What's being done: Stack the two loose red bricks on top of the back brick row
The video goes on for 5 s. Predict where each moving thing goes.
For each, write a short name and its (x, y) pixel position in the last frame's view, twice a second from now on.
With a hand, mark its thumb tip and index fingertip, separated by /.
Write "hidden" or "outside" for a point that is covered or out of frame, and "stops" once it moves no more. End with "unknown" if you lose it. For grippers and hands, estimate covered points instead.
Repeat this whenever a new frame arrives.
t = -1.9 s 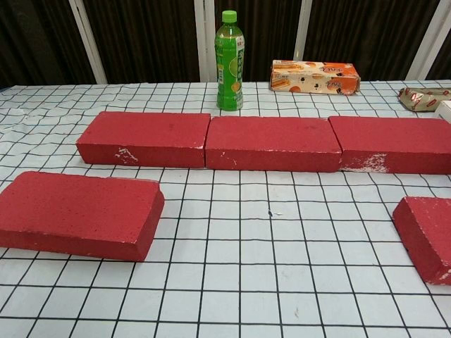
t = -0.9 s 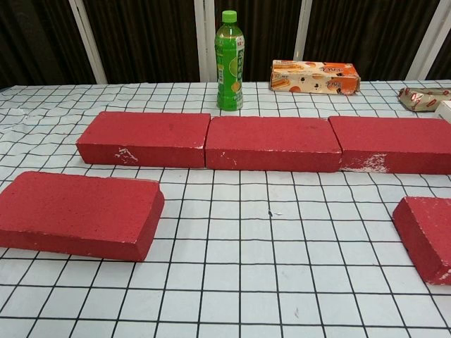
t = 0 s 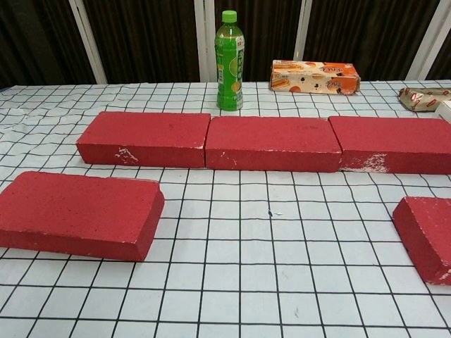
red brick: (433, 239) (433, 239) (433, 236) (432, 209) (424, 135) (402, 93) (376, 100) (358, 117) (356, 117) (352, 120) (354, 122)
right robot hand: outside (450, 264)/(438, 192) (450, 265)/(441, 192) (450, 241)/(441, 170) (441, 163)/(424, 99) (391, 110)/(369, 62) (348, 113)/(333, 74) (329, 130)/(315, 91) (328, 130)/(314, 91) (326, 133)/(311, 94) (328, 135)/(312, 95)

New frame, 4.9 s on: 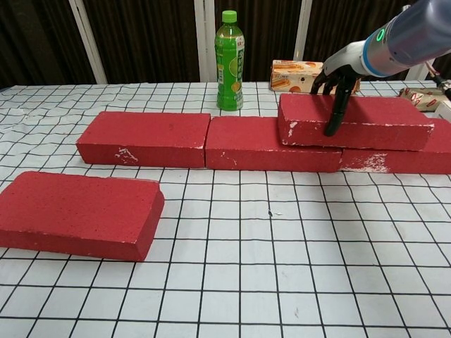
right robot hand: (328, 134)/(313, 95) (327, 136)/(311, 97) (324, 136)/(309, 96) (324, 137)/(309, 96) (326, 137)/(309, 97) (328, 136)/(309, 95) (329, 135)/(309, 92) (326, 103)/(306, 54) outside outside outside

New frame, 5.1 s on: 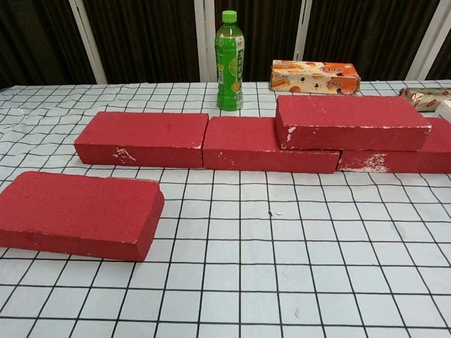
red brick: (78, 215) (78, 215) (78, 215) (78, 215) (82, 216) (83, 216) (83, 216) (83, 215) (84, 210) (90, 151) (135, 94)
left robot hand: outside (0, 197)/(23, 129) (15, 219)/(68, 149) (27, 230)/(87, 161) (28, 228)/(87, 159) (28, 235)/(89, 165) (34, 242)/(93, 173) (39, 240)/(96, 172) (44, 232)/(94, 171) (54, 172)/(101, 113) (106, 111)/(134, 61)

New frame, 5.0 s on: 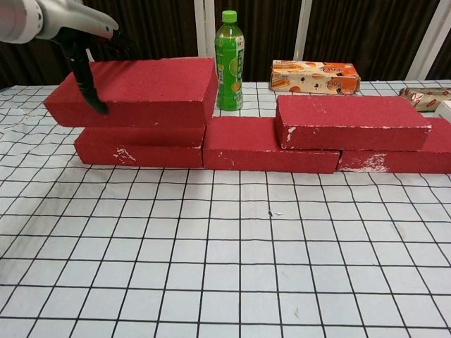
red brick: (135, 94) (161, 106) (183, 112) (196, 112) (195, 108) (199, 115) (204, 117) (207, 118) stops
left robot hand: (106, 111)/(134, 61) (136, 122)/(161, 77) (160, 127)/(183, 84) (174, 126)/(194, 84) (175, 123)/(193, 82) (178, 129)/(197, 87) (182, 130)/(203, 88) (185, 131)/(205, 90) (188, 132)/(207, 90) (187, 133)/(206, 90) (192, 132)/(210, 91)

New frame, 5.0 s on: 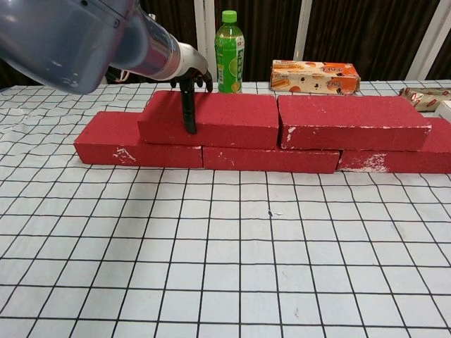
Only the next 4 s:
red brick: (352, 123) (352, 123) (352, 123) (352, 123) (352, 123) (352, 123) (357, 123) (362, 124) (362, 124)
red brick: (209, 120) (209, 120) (209, 120) (209, 120) (209, 120) (209, 120) (216, 121) (220, 122) (220, 122)
left robot hand: (192, 132)/(210, 91) (197, 117)/(217, 69) (128, 97)/(146, 60) (76, 94)/(99, 64) (94, 125)/(119, 92) (112, 143)/(137, 110) (127, 145)/(151, 109) (118, 142)/(142, 111) (51, 118)/(78, 73)

